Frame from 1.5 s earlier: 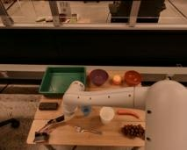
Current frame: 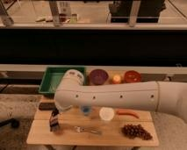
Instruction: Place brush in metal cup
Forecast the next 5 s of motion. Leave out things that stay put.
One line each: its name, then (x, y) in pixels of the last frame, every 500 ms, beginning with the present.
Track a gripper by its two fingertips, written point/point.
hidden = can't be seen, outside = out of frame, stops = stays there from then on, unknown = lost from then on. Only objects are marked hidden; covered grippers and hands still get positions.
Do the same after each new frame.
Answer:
dark brush: (55, 125) (56, 120) (57, 118) hidden hidden (61, 97) (65, 95) (66, 96) (67, 95) (68, 94) (69, 94)
robot's right gripper: (59, 109)/(58, 108) (56, 109)/(55, 107) (55, 104)/(54, 102) (57, 97)/(56, 95) (57, 90)/(56, 89) (60, 84)/(59, 83) (65, 81)/(64, 80) (66, 83)/(65, 82) (67, 84)/(66, 83) (68, 83)/(67, 82) (69, 83)/(69, 82)

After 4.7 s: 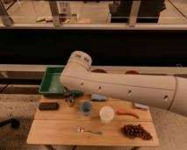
robot's right gripper: (68, 83)/(68, 82) (70, 83)/(69, 82) (70, 83)/(69, 82) (70, 84)/(69, 83) (69, 85)/(68, 83) (68, 84)/(67, 83) (68, 84)/(68, 83) (69, 84)/(68, 82) (69, 84)/(69, 82) (69, 84)/(69, 82) (71, 89)/(66, 78)

